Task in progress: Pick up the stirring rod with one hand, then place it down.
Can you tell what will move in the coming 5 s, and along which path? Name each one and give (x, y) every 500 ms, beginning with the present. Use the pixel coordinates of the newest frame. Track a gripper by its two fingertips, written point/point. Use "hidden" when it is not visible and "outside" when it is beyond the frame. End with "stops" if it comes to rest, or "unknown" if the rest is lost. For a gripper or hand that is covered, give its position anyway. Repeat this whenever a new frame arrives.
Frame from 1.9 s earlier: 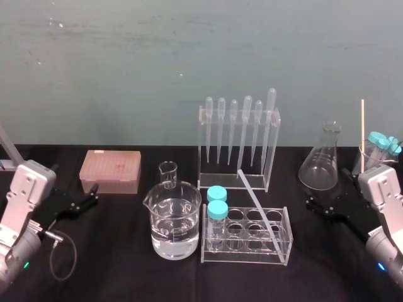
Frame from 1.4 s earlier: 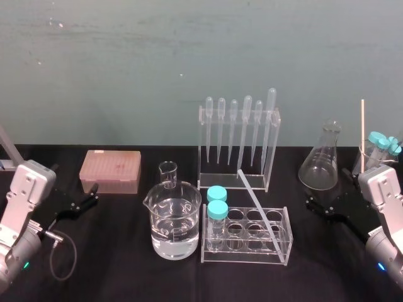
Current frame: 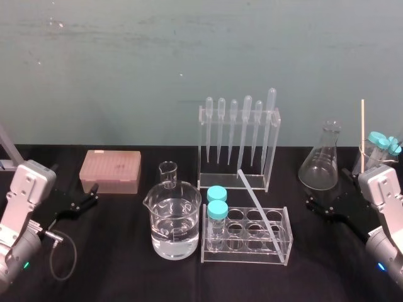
translucent white stirring rod: (261, 216) (261, 216) (261, 216) (261, 216) (261, 216) (261, 216) (261, 216) (261, 216) (262, 215) (263, 215) (265, 183)
robot's right gripper: (306, 189)/(340, 171) (306, 189)/(340, 171) (312, 170)/(349, 153) (264, 148)/(301, 118) (231, 177)/(260, 152) (224, 192)/(249, 172) (225, 195)/(250, 176) (226, 193)/(247, 177) (233, 188)/(242, 181) (238, 187)/(240, 185) (245, 153)/(247, 151)

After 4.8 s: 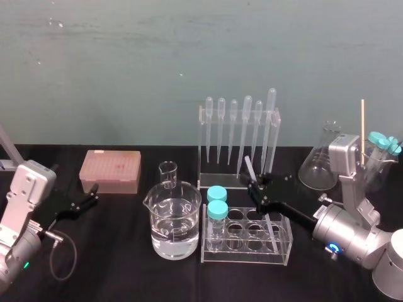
translucent white stirring rod: (262, 204) (270, 152) (276, 169) stops
robot's right gripper: (241, 175)/(243, 173) (256, 117)/(259, 115) (263, 137)/(265, 135) stops

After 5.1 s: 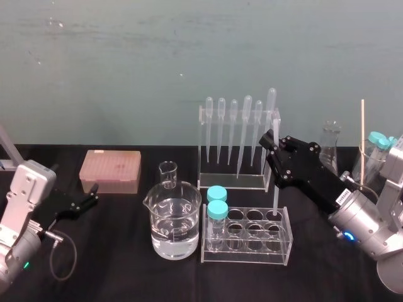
translucent white stirring rod: (276, 167) (274, 177) (271, 186) (266, 202) (264, 211) (263, 214) stops
robot's right gripper: (262, 135)/(265, 133) (262, 147)/(264, 145) (254, 156)/(256, 154) (246, 173)/(248, 171) (240, 188)/(242, 185) (241, 187)/(243, 184) (234, 190)/(245, 177) (229, 197)/(250, 171) (238, 150)/(266, 120) (287, 171)/(319, 157) (288, 176)/(319, 163)

